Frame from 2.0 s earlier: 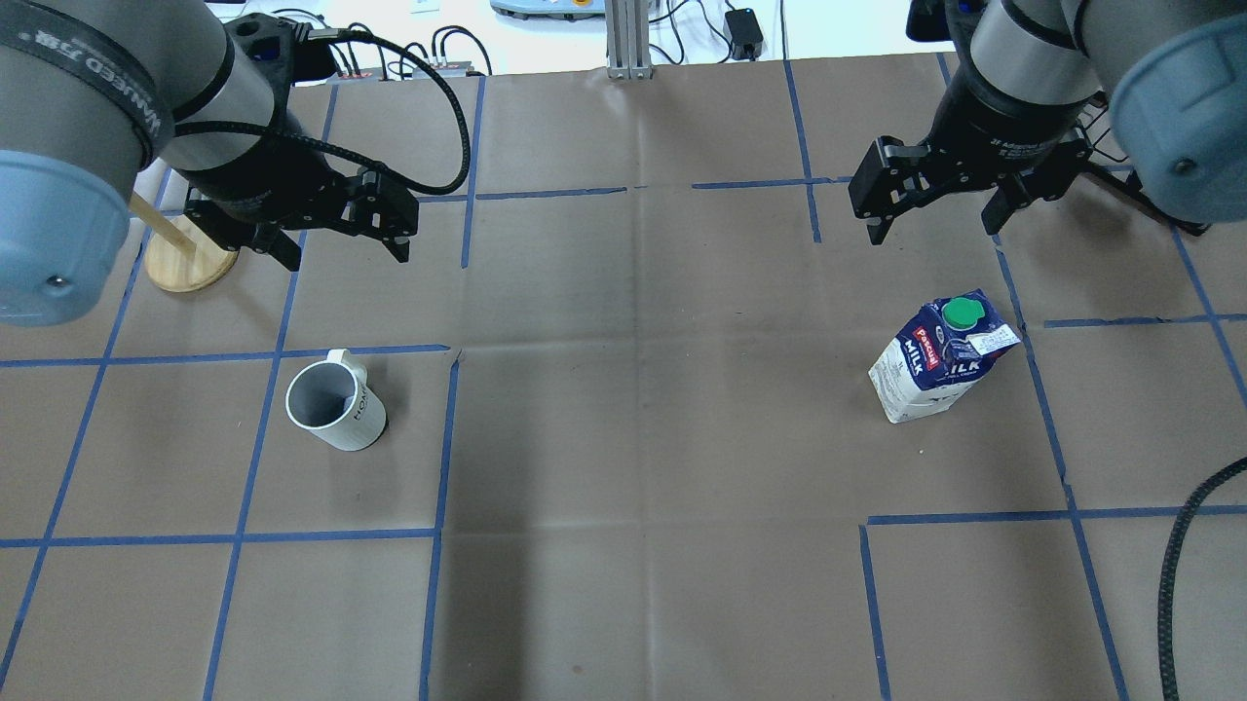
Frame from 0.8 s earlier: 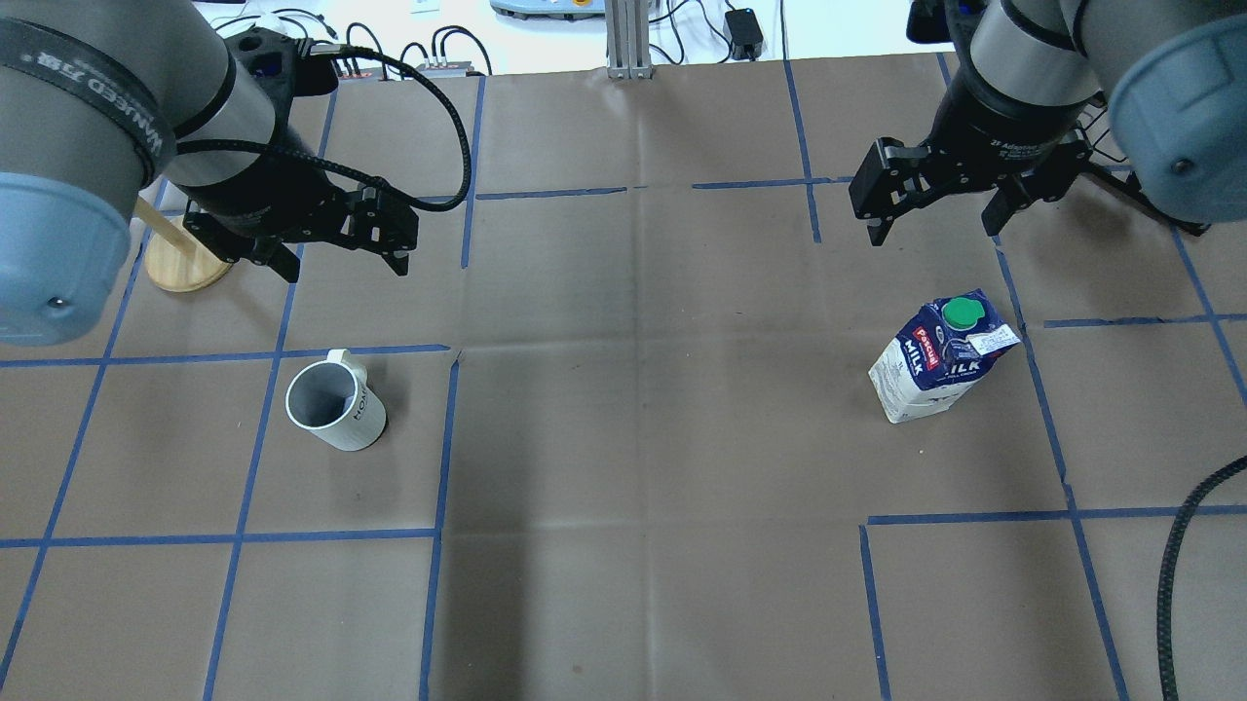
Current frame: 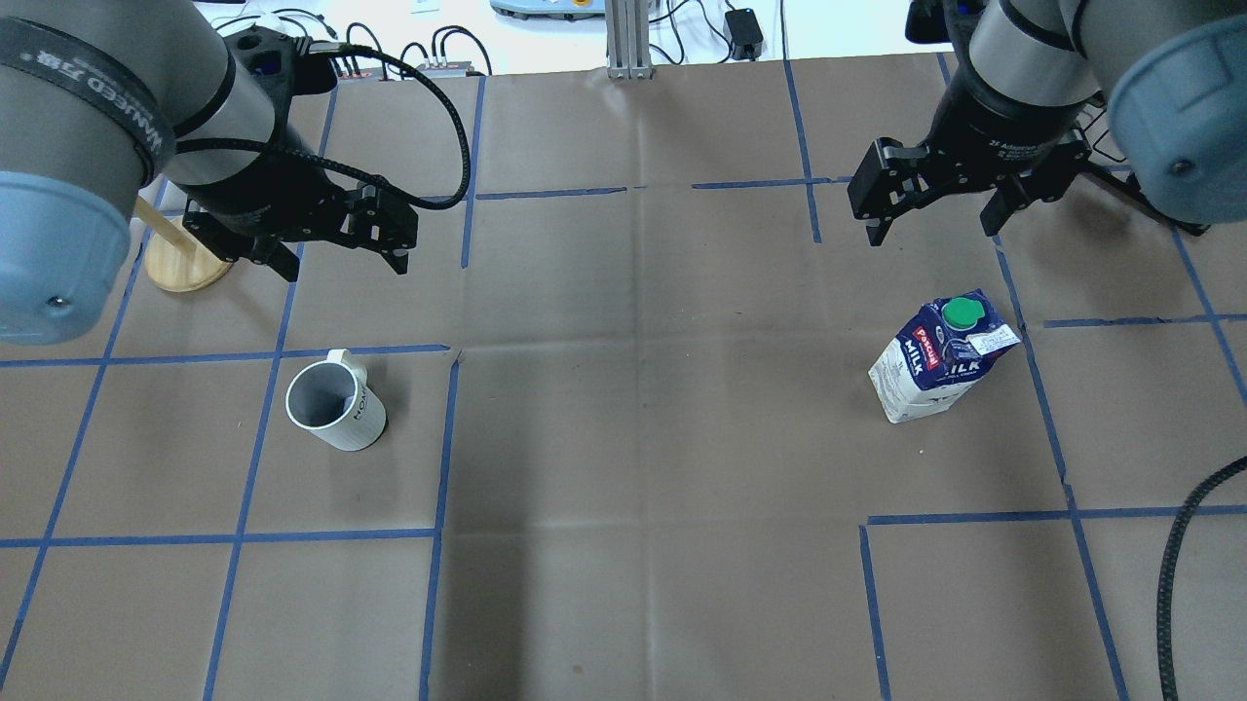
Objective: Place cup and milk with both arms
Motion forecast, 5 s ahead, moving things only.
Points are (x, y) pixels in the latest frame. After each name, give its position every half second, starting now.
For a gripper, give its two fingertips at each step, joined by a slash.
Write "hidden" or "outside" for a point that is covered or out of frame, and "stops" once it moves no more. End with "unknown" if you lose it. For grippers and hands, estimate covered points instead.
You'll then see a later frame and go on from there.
white mug: (337, 403) (337, 403) (337, 403) (337, 403) (337, 403) (337, 403) (337, 403) (337, 403) (357, 376) (398, 317) (440, 258)
robot's left gripper: (304, 274)/(402, 267) (315, 274)/(411, 267) (301, 286)/(390, 286) (252, 343)/(329, 344) (257, 375)/(330, 374) (262, 380)/(333, 379) (270, 382)/(335, 380) (285, 394)/(320, 393) (283, 403)/(302, 402) (294, 376)/(297, 376) (388, 262)/(392, 262)

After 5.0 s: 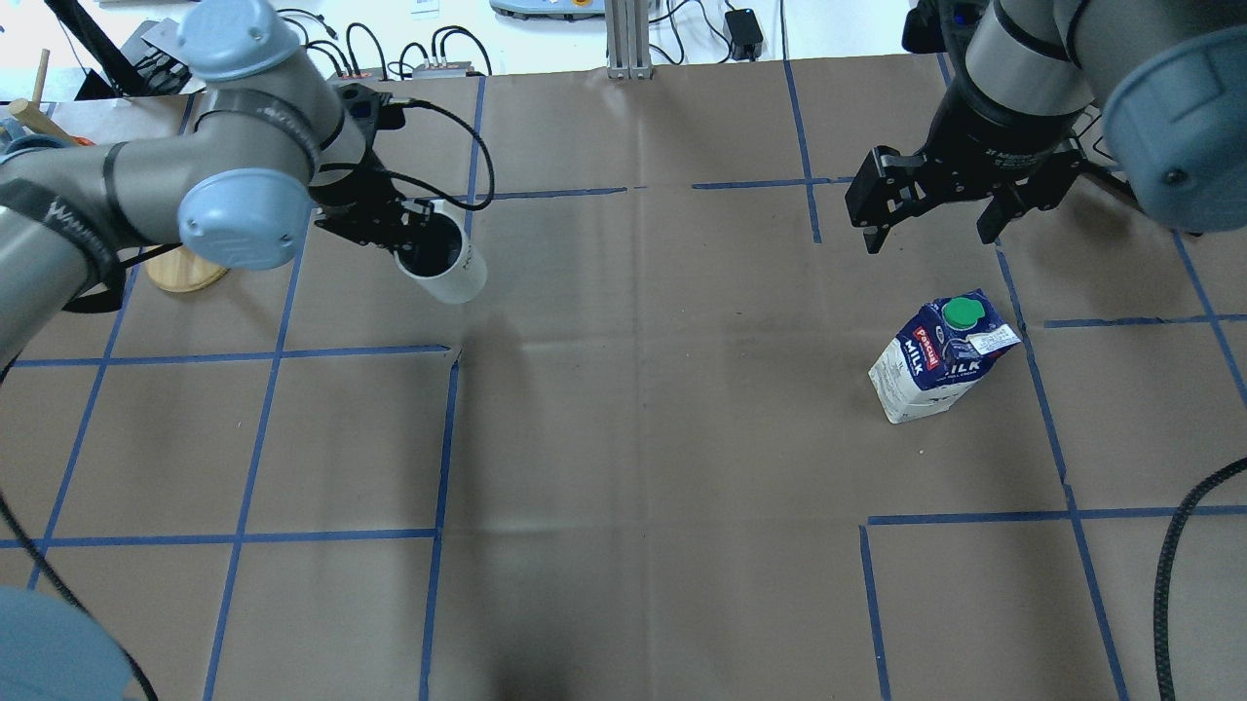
white mug: (442, 255) (540, 213) (590, 213) stops
robot's left gripper: (395, 258)/(399, 258) (526, 201)/(529, 201) (557, 205)/(560, 206) (559, 212)/(562, 212) (543, 211)/(576, 213) (482, 171)/(559, 176) (344, 184)/(451, 186) (287, 270)/(399, 267) (267, 271)/(376, 263) (274, 279)/(380, 271) (281, 287)/(385, 280)
robot's right gripper: (876, 241)/(980, 233) (876, 242)/(980, 233) (876, 242)/(980, 233) (876, 241)/(980, 233) (877, 241)/(980, 232) (920, 241)/(1020, 225) (964, 270)/(1058, 255) (940, 307)/(1024, 292) (921, 325)/(1001, 312) (917, 330)/(992, 318) (927, 331)/(980, 323)

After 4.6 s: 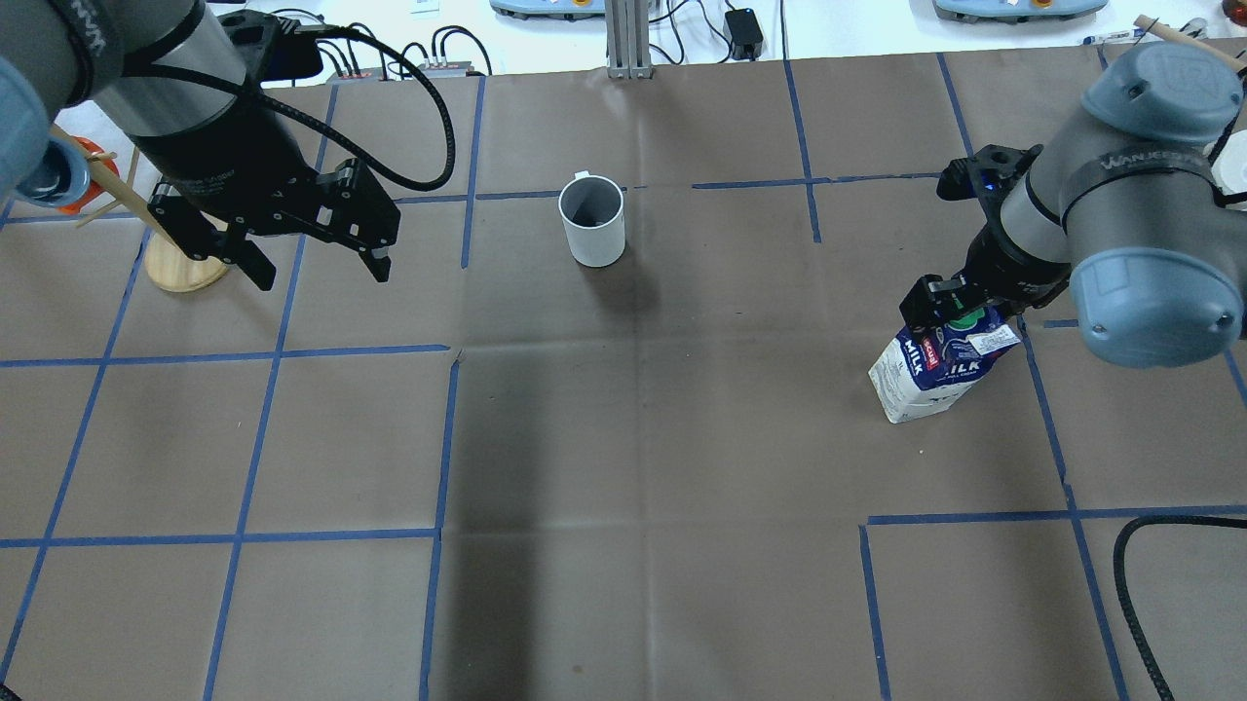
blue and white milk carton: (939, 358) (941, 349) (943, 341) (909, 293) (864, 231) (796, 194) (708, 178) (667, 183) (663, 199) stops
robot's right gripper: (918, 330)/(992, 318) (929, 331)/(976, 324) (942, 301)/(987, 296) (970, 232)/(1022, 231) (895, 187)/(947, 187) (757, 134)/(804, 136) (678, 118)/(721, 119) (646, 154)/(687, 153) (641, 161)/(688, 160) (639, 137)/(714, 136) (717, 135)/(804, 128)

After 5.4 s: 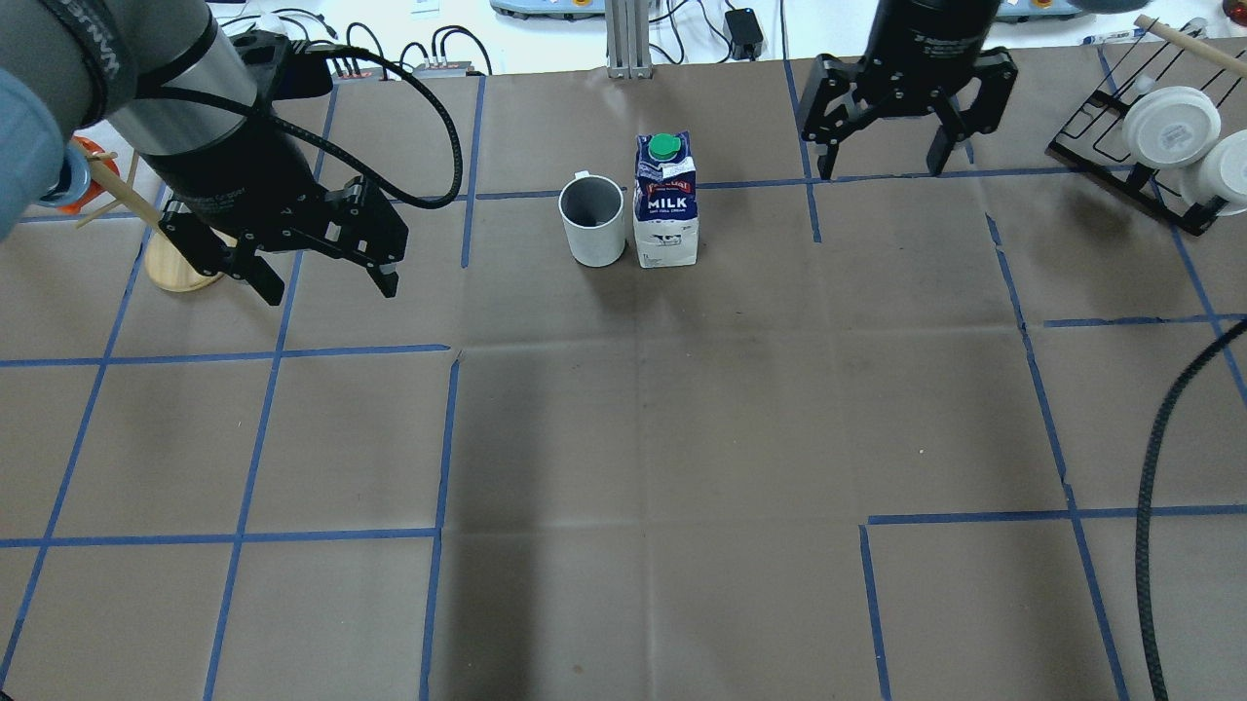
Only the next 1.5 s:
robot's right gripper: (825, 171)/(925, 167) (867, 231)/(971, 232) (866, 241)/(969, 242) (864, 240)/(967, 241)

